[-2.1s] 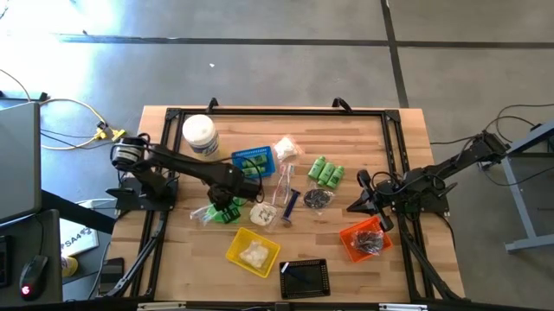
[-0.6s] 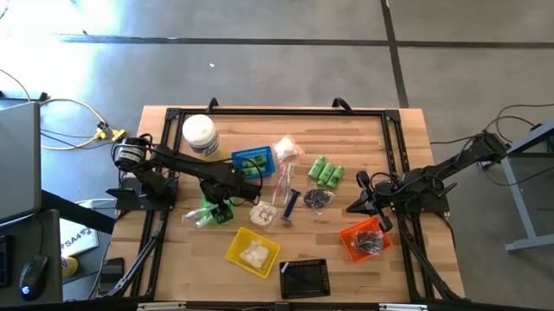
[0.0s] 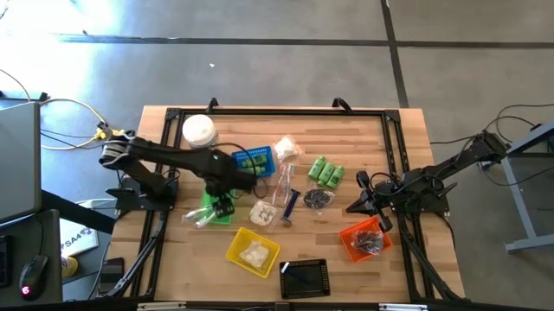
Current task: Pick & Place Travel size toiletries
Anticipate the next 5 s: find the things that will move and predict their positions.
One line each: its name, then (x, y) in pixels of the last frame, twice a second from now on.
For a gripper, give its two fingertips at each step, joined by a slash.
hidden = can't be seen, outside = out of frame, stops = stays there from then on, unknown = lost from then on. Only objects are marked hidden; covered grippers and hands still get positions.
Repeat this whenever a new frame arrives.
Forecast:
robot's left gripper: (215, 189)/(220, 204) (278, 187)/(279, 203) (285, 201)/(288, 214) (288, 194)/(290, 207) (289, 191)/(293, 204) (290, 191)/(294, 201) (290, 191)/(291, 202) (289, 192)/(290, 200) (291, 196)/(292, 199) (298, 207)/(298, 208) (297, 244)/(297, 245)

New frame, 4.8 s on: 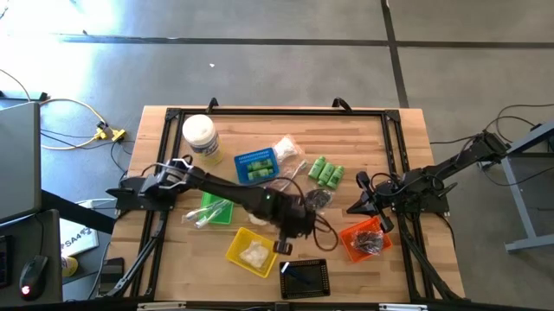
robot's left gripper: (299, 230)/(298, 231) (291, 256)/(290, 258) (306, 276)/(305, 278) (311, 280)/(311, 281) (313, 269)/(310, 278) (302, 251)/(297, 270) (231, 171)/(231, 174) (207, 153)/(207, 153) (201, 151)/(201, 151) stops
robot's right gripper: (347, 212)/(347, 212) (348, 211)/(348, 211) (349, 210)/(349, 210) (349, 210)/(349, 210) (349, 210)/(349, 210) (349, 211)/(349, 210) (348, 207)/(348, 207) (345, 198)/(345, 197) (341, 198)/(341, 198) (317, 175)/(317, 174) (284, 194)/(284, 191)

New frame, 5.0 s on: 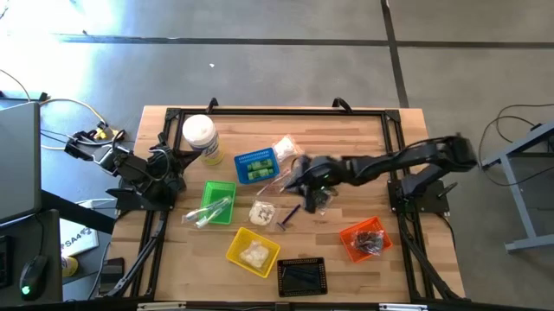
bag of white floss picks: (262, 213) (262, 213) (262, 213) (262, 213) (262, 213) (261, 210) (261, 219) (258, 212) (261, 230) (265, 248) (267, 258)
robot's right gripper: (284, 194)/(284, 191) (281, 213)/(279, 198) (282, 208)/(277, 197) (280, 212)/(273, 203) (277, 213)/(272, 207) (274, 210)/(274, 209) (270, 209)/(270, 209) (268, 207)/(268, 207) (262, 228)/(262, 227) (259, 245)/(259, 245) (260, 248)/(260, 247)

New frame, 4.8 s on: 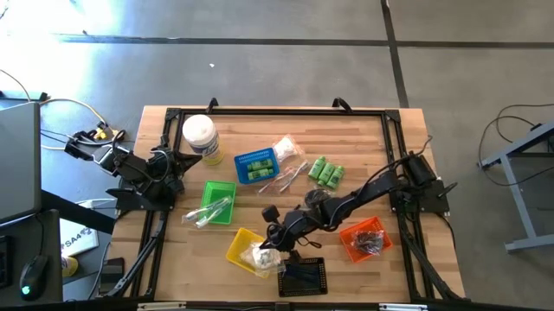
robot's left gripper: (203, 157)/(203, 157) (203, 157)/(203, 157) (203, 159)/(203, 159) (203, 159)/(203, 159) (213, 169)/(213, 169) (222, 171)/(222, 171) (232, 161)/(232, 161) (248, 156)/(248, 156) (300, 163)/(300, 164) (317, 151)/(324, 164) (316, 158)/(325, 172)
robot's right gripper: (260, 248)/(260, 248) (268, 233)/(268, 233) (319, 182)/(319, 182) (342, 177)/(342, 177) (341, 179)/(341, 179) (340, 182)/(340, 182) (340, 183)/(340, 183) (340, 183)/(340, 183) (340, 182)/(340, 182) (341, 190)/(341, 190) (342, 191)/(342, 191)

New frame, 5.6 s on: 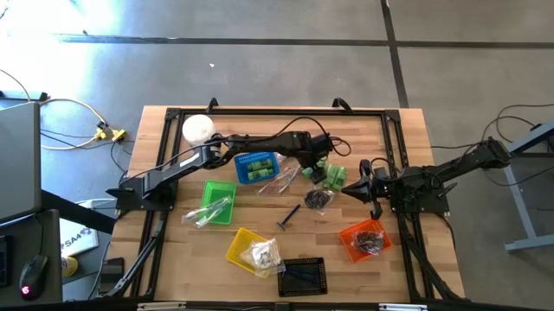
small green bottle: (314, 168) (315, 165) (319, 160) (305, 140) (286, 116) (262, 100) (242, 115) (244, 148) (253, 157) (255, 162) (253, 169)
robot's left gripper: (312, 161)/(320, 175) (314, 164)/(318, 170) (320, 160)/(323, 165) (321, 134)/(323, 140) (290, 109)/(293, 116) (260, 95)/(263, 102) (236, 105)/(239, 111) (247, 149)/(249, 154) (252, 158)/(254, 163) (257, 159)/(259, 166) (254, 155)/(259, 168)

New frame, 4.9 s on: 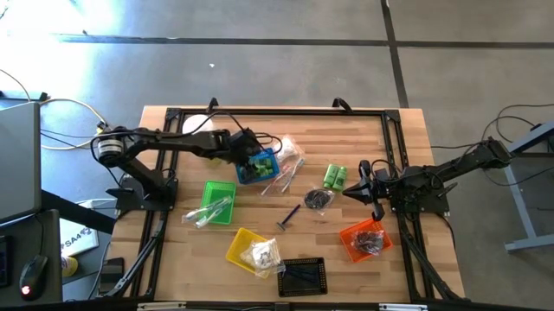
bag of black hair ties: (319, 199) (319, 199) (319, 199) (319, 199) (319, 199) (319, 199) (318, 198) (317, 198) (308, 195) (331, 213) (363, 239)
robot's left gripper: (254, 156)/(259, 169) (233, 137)/(235, 146) (211, 141)/(211, 141) (216, 150)/(216, 150) stops
robot's right gripper: (343, 193)/(343, 193) (343, 193)/(343, 193) (341, 185)/(341, 185) (326, 170)/(326, 170) (316, 205)/(316, 195) (319, 218)/(320, 205) (318, 210)/(319, 199) (318, 203)/(318, 203) (312, 196)/(312, 195) (341, 212)/(341, 212) (371, 232)/(371, 232)

